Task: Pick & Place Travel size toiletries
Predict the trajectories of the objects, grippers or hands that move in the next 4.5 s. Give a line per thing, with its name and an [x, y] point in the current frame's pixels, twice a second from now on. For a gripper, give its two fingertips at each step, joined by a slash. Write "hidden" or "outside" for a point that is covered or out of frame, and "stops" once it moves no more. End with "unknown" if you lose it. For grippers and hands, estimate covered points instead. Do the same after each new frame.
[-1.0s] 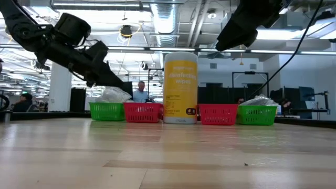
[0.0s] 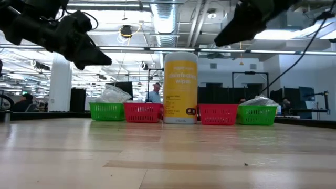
robot's left gripper: [111, 65]/[111, 63] [105, 50]/[105, 48] [101, 52]/[100, 51] [94, 53]/[93, 52] [90, 48]/[89, 45] [84, 43]/[82, 40] [84, 42]/[82, 40] stops
robot's right gripper: [213, 45]/[214, 47] [229, 40]/[230, 43] [239, 41]/[239, 43] [251, 45]/[250, 48] [256, 52]/[255, 55] [257, 65]/[256, 67] stops

